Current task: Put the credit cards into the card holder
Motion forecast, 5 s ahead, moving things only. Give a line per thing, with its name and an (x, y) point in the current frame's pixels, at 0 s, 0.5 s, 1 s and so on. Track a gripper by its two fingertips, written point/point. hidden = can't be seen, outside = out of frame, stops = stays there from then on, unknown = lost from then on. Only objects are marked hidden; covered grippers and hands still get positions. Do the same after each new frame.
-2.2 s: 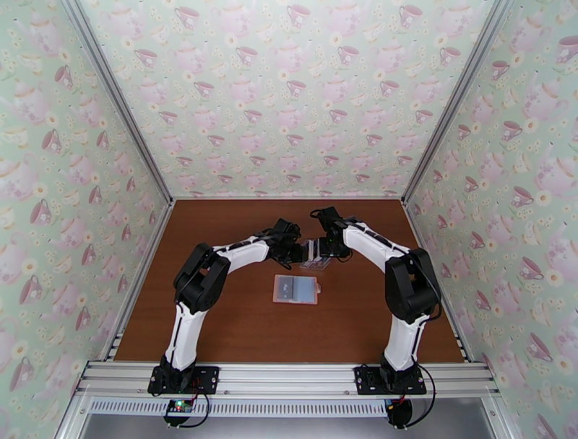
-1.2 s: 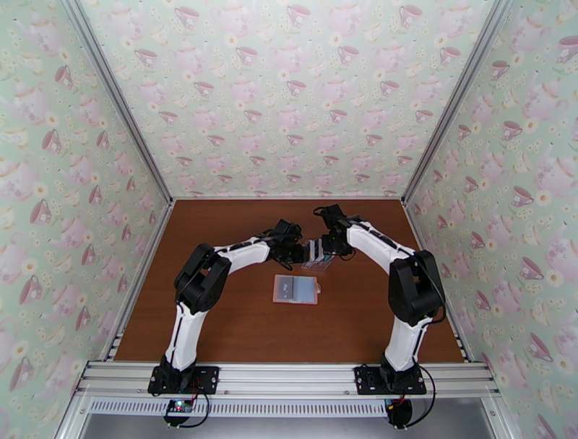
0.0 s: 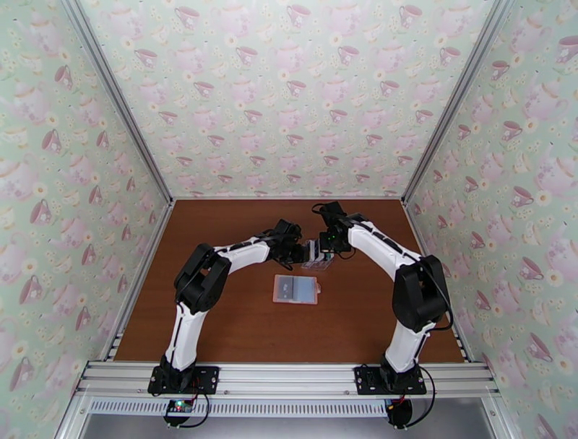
teal credit card: (327, 249) (322, 248) (318, 251) (313, 254) (307, 261) (301, 271) (296, 278) (298, 283) (300, 286) stops
left gripper: (308, 258)/(308, 250) (307, 258)/(307, 250) (301, 264)/(301, 255) (295, 269)/(295, 261) (288, 277)/(288, 268) (283, 285)/(283, 277) (282, 289)/(282, 281) stops
right gripper: (322, 249)/(322, 244) (317, 249)/(317, 244) (314, 254)/(314, 249) (311, 259)/(311, 254) (309, 268)/(309, 263) (305, 280)/(305, 276) (303, 287)/(303, 283) (304, 290)/(305, 286) (307, 291)/(307, 288) stops

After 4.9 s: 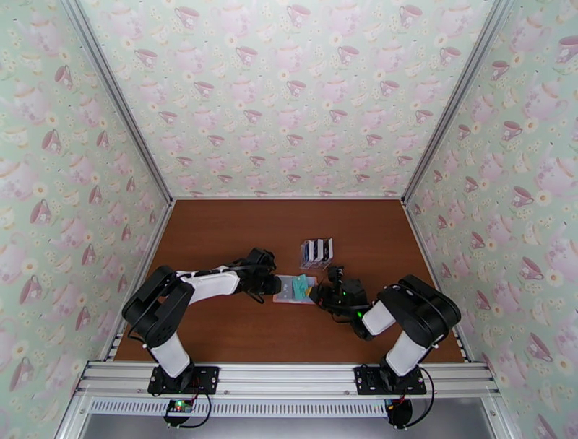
right gripper: (307, 293)/(308, 289) (308, 293)/(309, 290) (305, 293)/(306, 291) (304, 292)/(305, 290) (303, 291)/(304, 288) (300, 290)/(301, 286) (298, 289)/(298, 284) (296, 290)/(297, 284) (296, 285)/(297, 279) stops

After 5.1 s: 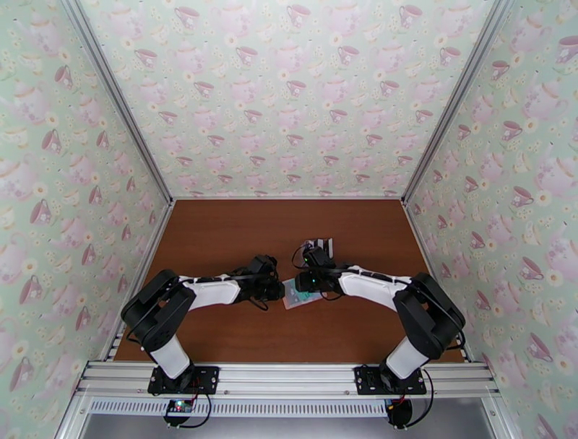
teal credit card: (302, 289) (302, 289) (302, 289) (300, 290) (298, 290) (296, 291) (295, 292) (294, 292) (291, 293) stops

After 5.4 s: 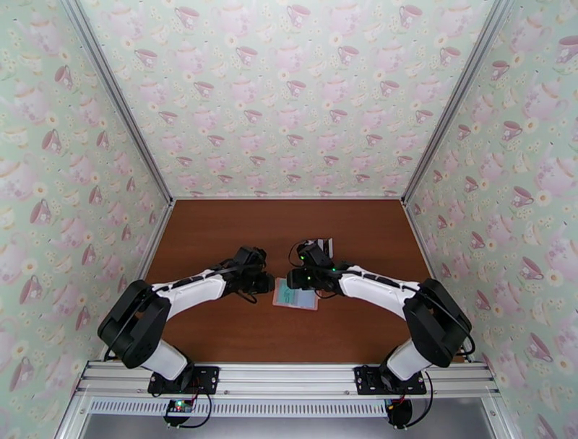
left gripper: (275, 288)/(275, 279) (281, 293)/(281, 285) (283, 295)/(283, 286) (281, 301)/(281, 292) (280, 301)/(280, 292) (280, 301)/(280, 292) (277, 300)/(277, 291) stops
right gripper: (287, 285)/(287, 276) (293, 289)/(293, 280) (296, 289)/(296, 280) (295, 290)/(295, 281) (303, 286)/(303, 276) (308, 295)/(308, 285) (306, 299)/(307, 289) (306, 298)/(307, 289) (308, 297)/(309, 290) stops

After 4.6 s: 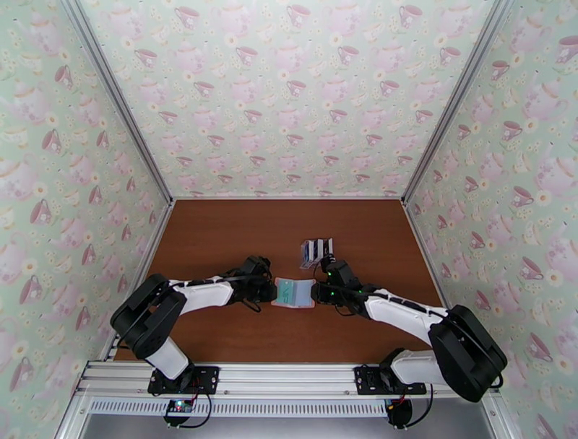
left gripper: (276, 297)/(276, 289) (277, 296)/(277, 288) (279, 295)/(279, 287) (279, 295)/(279, 287) (279, 295)/(279, 287) (277, 294)/(277, 286) (272, 293)/(272, 285) (260, 293)/(260, 284) (256, 289)/(256, 280) (267, 287)/(267, 279) (281, 286)/(281, 278)
right gripper: (311, 294)/(312, 289) (308, 292)/(309, 286) (302, 286)/(303, 281) (294, 285)/(294, 280) (284, 285)/(284, 279) (279, 284)/(279, 279) (274, 284)/(274, 278) (270, 285)/(270, 279) (269, 285)/(269, 278) (278, 287)/(278, 279) (289, 289)/(290, 279)

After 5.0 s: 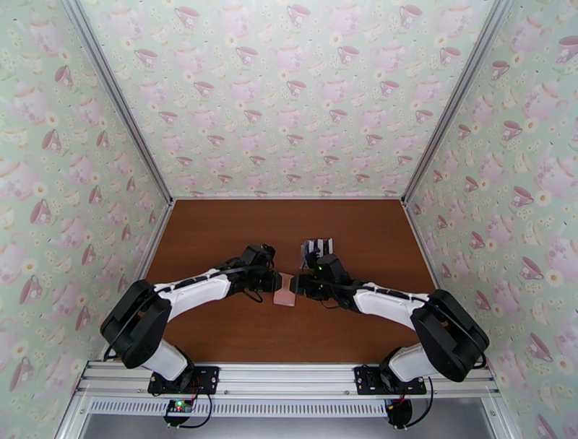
pink card holder wallet: (284, 289) (284, 290) (284, 290) (284, 290) (283, 289) (283, 289) (282, 288) (282, 287) (285, 285) (298, 282) (310, 282)
right gripper: (290, 289)/(291, 279) (293, 292)/(295, 282) (294, 293)/(295, 283) (293, 293)/(294, 283) (291, 293)/(293, 283) (287, 290)/(289, 282) (286, 288)/(288, 281) (287, 287)/(288, 281) (289, 286)/(290, 279) (298, 284)/(299, 278) (307, 285)/(307, 278)

